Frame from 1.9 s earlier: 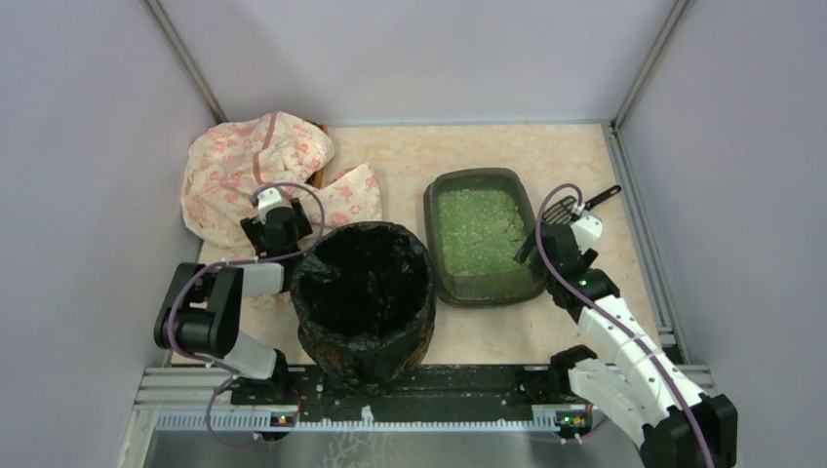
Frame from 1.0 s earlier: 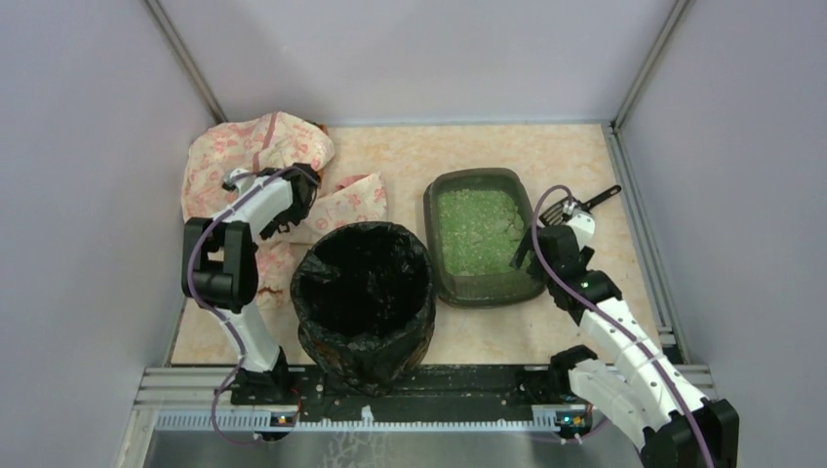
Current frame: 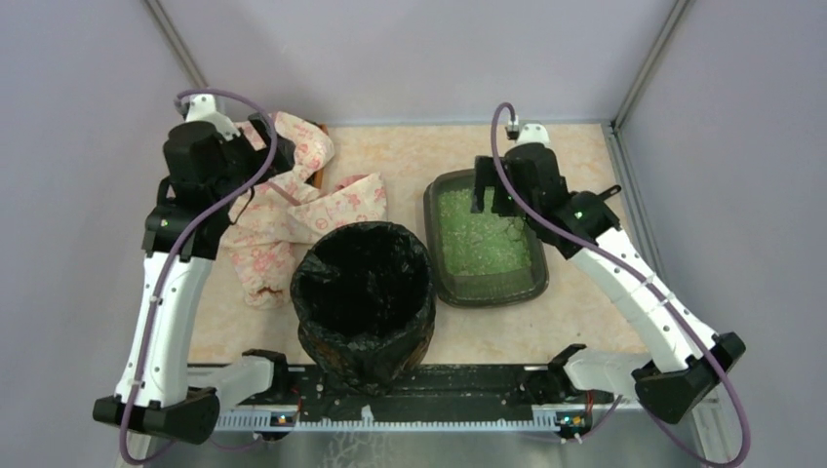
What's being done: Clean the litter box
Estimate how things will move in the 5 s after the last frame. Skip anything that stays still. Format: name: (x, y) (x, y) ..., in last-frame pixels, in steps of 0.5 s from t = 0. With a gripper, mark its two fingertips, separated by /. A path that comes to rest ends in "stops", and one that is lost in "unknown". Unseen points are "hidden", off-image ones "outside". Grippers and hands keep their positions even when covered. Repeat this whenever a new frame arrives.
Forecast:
bin lined with black bag: (363, 305) (363, 305) (363, 305) (351, 296) (361, 250) (359, 206) (357, 195) stops
robot's left gripper: (253, 156)/(292, 143) (260, 182)/(301, 177) (273, 192)/(305, 189) (269, 194)/(301, 191) (266, 197)/(303, 194) (264, 198)/(303, 195) (264, 200)/(304, 197) (282, 189)/(318, 193) (336, 179)/(355, 194) (396, 147)/(418, 155) (476, 178)/(500, 198)
robot's right gripper: (473, 195)/(515, 193) (406, 230)/(445, 208) (397, 248)/(428, 226) (400, 237)/(404, 235) (418, 197)/(420, 196) (407, 154)/(408, 154) (388, 151)/(414, 141) (411, 140)/(446, 129) (497, 193)/(539, 199) (544, 187)/(576, 207) (566, 196)/(588, 218)

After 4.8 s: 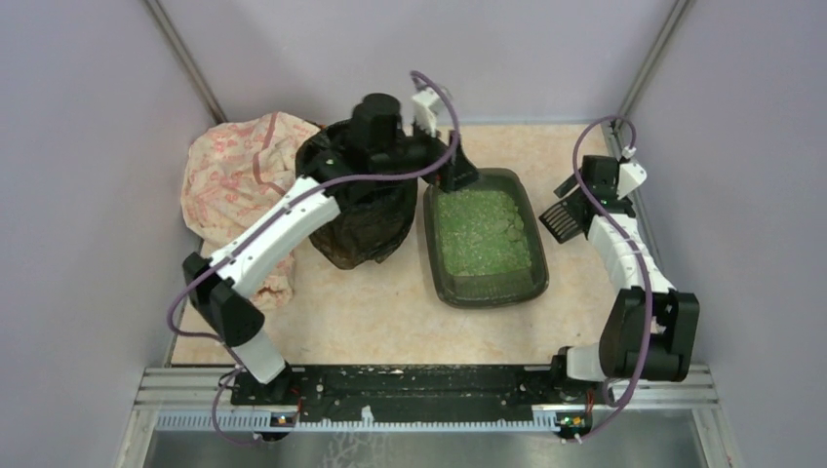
black slotted litter scoop: (575, 213) (575, 213) (575, 213) (575, 213) (574, 211) (578, 181) (543, 184) (496, 213) (473, 234) (472, 239) (476, 228)
robot's left gripper: (460, 159)/(484, 176) (463, 209)/(488, 230) (462, 234)/(486, 252) (460, 238)/(484, 256) (458, 245)/(482, 262) (460, 250)/(484, 266) (475, 219)/(490, 239) (465, 231)/(480, 248) (457, 232)/(474, 247) (455, 237)/(472, 253) (446, 237)/(465, 252)
robot's right gripper: (568, 193)/(590, 216) (575, 194)/(596, 218) (595, 187)/(615, 209) (587, 194)/(601, 208) (585, 206)/(588, 209) (608, 142)/(612, 146) (556, 143)/(560, 143) (486, 175)/(491, 176) (464, 189)/(490, 188) (457, 224)/(475, 222) (466, 208)/(473, 208)

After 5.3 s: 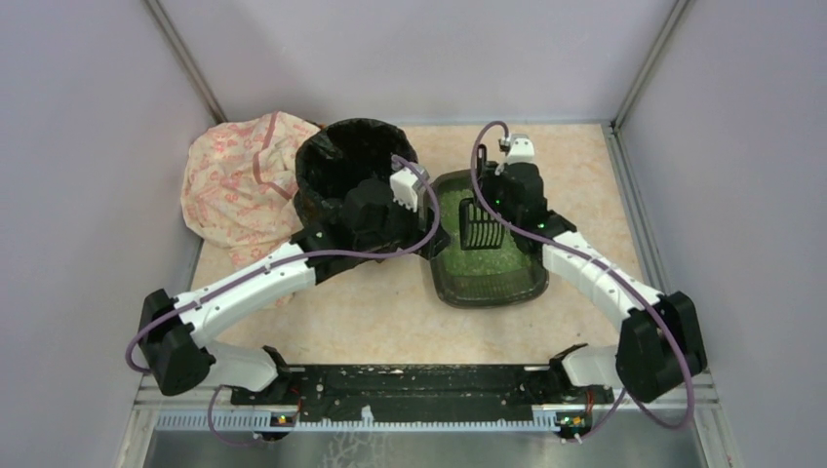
black slotted litter scoop: (481, 211) (491, 211) (490, 221) (494, 227) (496, 225) (497, 224) (500, 227) (502, 232) (497, 231) (494, 226) (486, 219)
robot's left gripper: (428, 225)/(454, 239) (430, 218)/(452, 234) (444, 234)/(448, 245) (481, 267)/(466, 276) (497, 281)/(477, 286) (499, 277)/(482, 281) (511, 278)/(505, 276) (514, 269)/(513, 269) (489, 263)/(489, 263) (481, 257)/(481, 257) (454, 244)/(454, 244)
robot's right gripper: (475, 185)/(482, 185) (479, 183)/(484, 182) (485, 201)/(485, 192) (487, 211)/(484, 201) (482, 216)/(479, 206) (481, 202)/(478, 193) (486, 210)/(484, 200) (493, 211)/(491, 201) (491, 214)/(490, 194) (483, 195)/(494, 176) (483, 183)/(498, 168)

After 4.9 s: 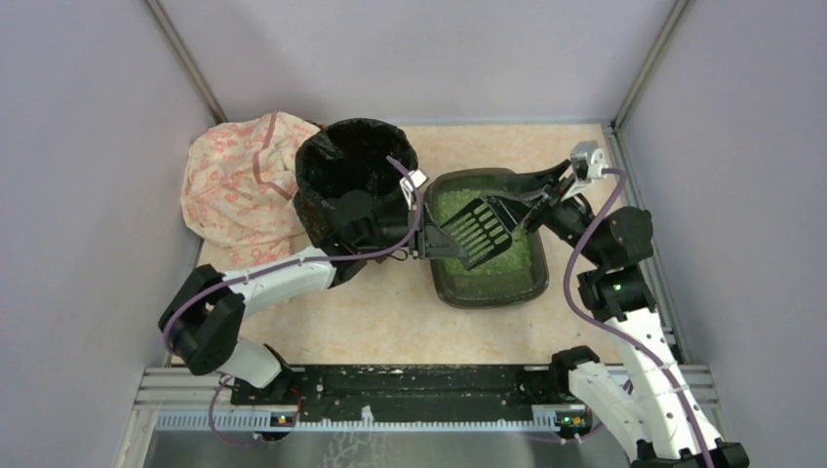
black slotted litter scoop: (491, 222) (470, 210) (461, 208) (457, 209) (449, 204) (443, 205) stops
robot's left gripper: (467, 252)/(467, 252) (435, 237)/(435, 237) (424, 230)/(424, 230) (417, 227)/(418, 232) (397, 232)/(395, 245) (394, 223)/(393, 238) (383, 221)/(386, 239) (391, 223)/(397, 237) (399, 205)/(403, 220) (415, 211)/(416, 220) (423, 208)/(424, 211)
robot's right gripper: (483, 189)/(497, 174) (480, 184)/(489, 172) (476, 190)/(477, 187) (472, 189)/(474, 186) (473, 180)/(474, 177) (464, 185)/(465, 183) (464, 183)/(464, 180) (463, 183)/(464, 180) (463, 186)/(464, 183) (456, 192)/(456, 188) (456, 194)/(459, 181)

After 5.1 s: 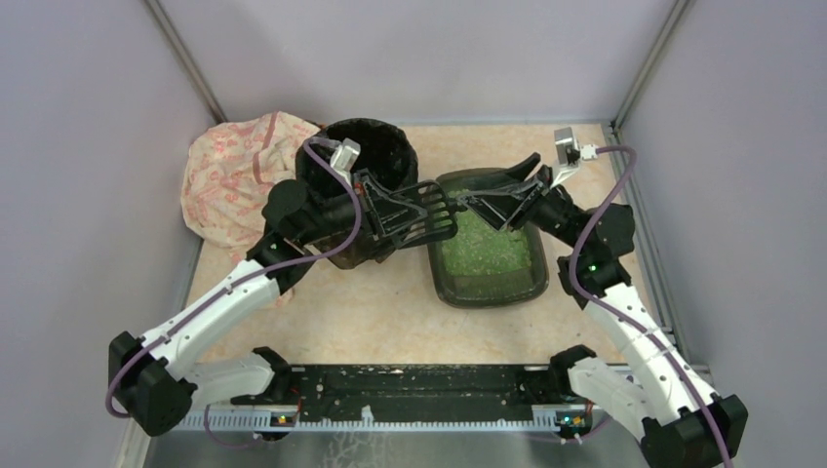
black slotted litter scoop: (443, 206) (444, 202) (443, 199) (440, 201) (438, 203) (436, 205) (435, 203) (440, 181) (488, 151) (505, 194) (502, 211)
robot's left gripper: (426, 208)/(427, 210) (428, 206)/(428, 208) (423, 201)/(424, 202) (422, 205)/(422, 206) (421, 206)/(422, 208) (421, 207)/(421, 208) (419, 209)/(421, 212) (390, 228)/(405, 242) (363, 215)/(385, 235) (371, 175)/(398, 191) (350, 178)/(381, 186)
robot's right gripper: (458, 192)/(462, 179) (476, 186)/(478, 177) (475, 189)/(478, 179) (473, 185)/(475, 178) (463, 190)/(465, 184) (463, 190)/(464, 186) (462, 192)/(463, 189) (468, 167)/(470, 165) (516, 134)/(519, 134) (521, 177)/(525, 178) (511, 195)/(515, 196)

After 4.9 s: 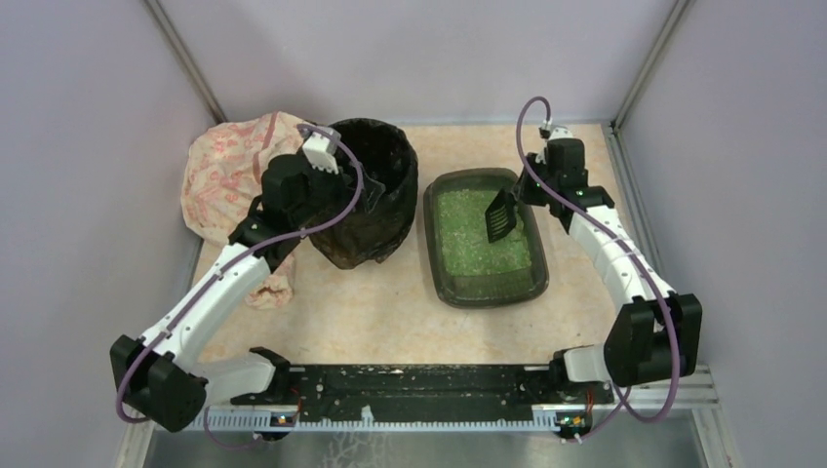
black slotted litter scoop: (505, 209) (490, 218) (482, 225) (491, 222) (498, 223) (498, 216) (497, 210) (492, 204) (484, 160) (418, 126) (371, 156)
green litter clump: hidden hidden hidden (467, 237) (472, 236) (473, 231) (474, 226) (467, 217) (459, 177) (399, 147) hidden
robot's right gripper: (515, 189)/(519, 190) (495, 201)/(498, 202) (486, 212)/(489, 213) (507, 203)/(510, 204) (522, 211)/(524, 213) (527, 203)/(528, 205) (523, 201)/(525, 203) (516, 201)/(518, 203) (519, 152)/(520, 154) (448, 110)/(449, 111) (377, 144)/(381, 143)

